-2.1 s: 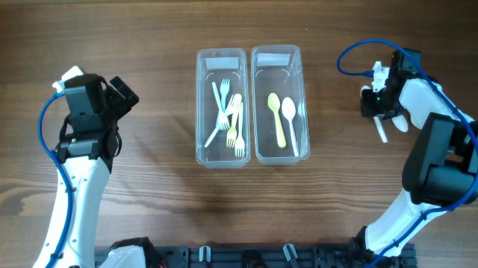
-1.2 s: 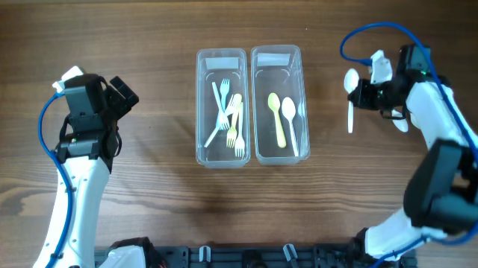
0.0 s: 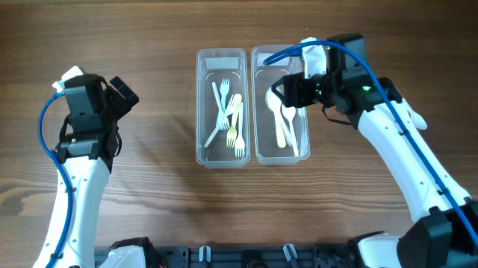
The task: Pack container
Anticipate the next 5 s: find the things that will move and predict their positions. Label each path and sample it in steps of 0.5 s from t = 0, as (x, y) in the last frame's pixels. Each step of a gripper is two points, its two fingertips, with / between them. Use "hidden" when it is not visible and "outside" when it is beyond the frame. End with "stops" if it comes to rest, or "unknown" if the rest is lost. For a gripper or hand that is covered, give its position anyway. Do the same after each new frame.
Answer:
white plastic spoon: (278, 112) (272, 101) stops
white plastic spoon: hidden (392, 110) (392, 110) (392, 110) (391, 111) (384, 116) (375, 122) (375, 122) (376, 121) (378, 115) (378, 115)
robot's right gripper: (272, 88)/(293, 82) (315, 77)/(347, 76) (374, 87)/(412, 85) (373, 105)/(405, 106) (366, 106)/(394, 106) (365, 104)/(378, 106) (329, 101)/(346, 104) (327, 103)/(349, 102) (341, 109)/(371, 99) (360, 101)/(394, 96) (352, 105)/(384, 105)

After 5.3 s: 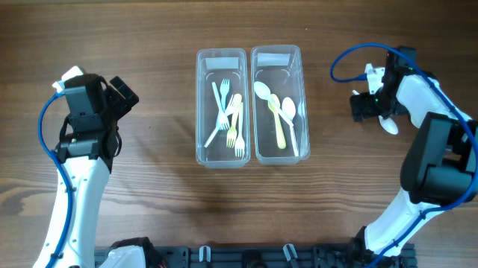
white plastic spoon: (378, 115) (376, 117) (369, 116) (363, 111) (364, 103) (333, 103) (295, 106) (271, 112) (267, 123) (266, 127) (266, 127)
robot's right gripper: (354, 115)/(385, 110) (370, 122)/(381, 121) (366, 113)/(367, 114) (361, 113)/(362, 113) (362, 103)/(362, 103) (333, 86)/(333, 86) (276, 94)/(276, 94) (269, 94)/(288, 89) (343, 83)/(382, 73) (408, 85)/(446, 84) (386, 104)/(422, 100)

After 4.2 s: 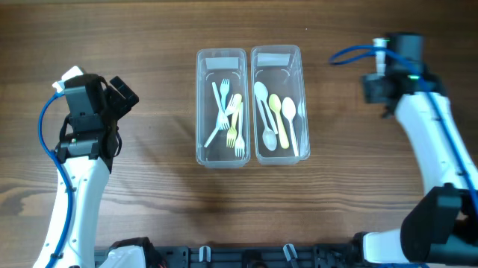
wide-handled white plastic spoon: hidden hidden (407, 108) (402, 109) (397, 111) (391, 112) (385, 97) (379, 82) (364, 72) (318, 80) (282, 87)
robot's right gripper: (378, 86)/(417, 80) (403, 87)/(444, 84) (388, 109)/(422, 107) (382, 110)/(409, 110) (370, 108)/(397, 116) (379, 113)/(393, 117) (386, 115)/(387, 115) (374, 103)/(375, 104) (356, 71)/(358, 71) (282, 86)/(284, 86) (281, 94)/(282, 94)

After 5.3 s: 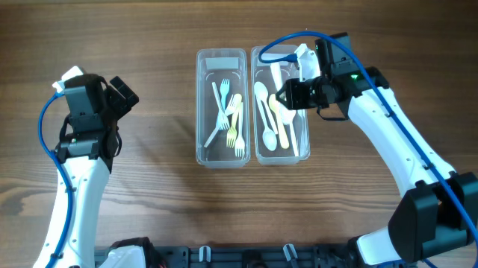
wide-handled white plastic spoon: (282, 91) (273, 108) stops
robot's right gripper: (275, 97)/(287, 96) (289, 71)/(320, 71) (323, 60)/(359, 65) (325, 60)/(361, 65) (325, 60)/(361, 65) (353, 42)/(398, 45) (430, 79)/outside (467, 174)/outside (379, 132)/(421, 131) (349, 133)/(393, 130) (337, 137)/(381, 129)

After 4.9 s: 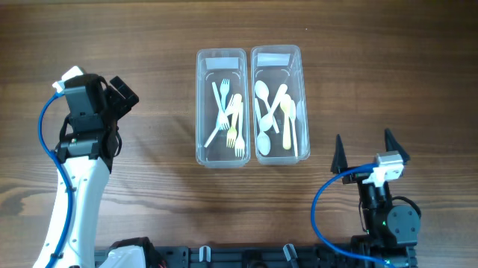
robot's left gripper: (90, 108)/(121, 85) (90, 108)/(121, 85) (90, 108)/(121, 85) (90, 111)/(121, 87) (70, 133)/(105, 107) (68, 157)/(104, 132) (73, 172)/(108, 151) (89, 158)/(122, 141) (101, 148)/(133, 135) (106, 149)/(137, 136) (109, 144)/(150, 140)
robot's right gripper: (339, 136)/(383, 130) (332, 140)/(374, 132) stops

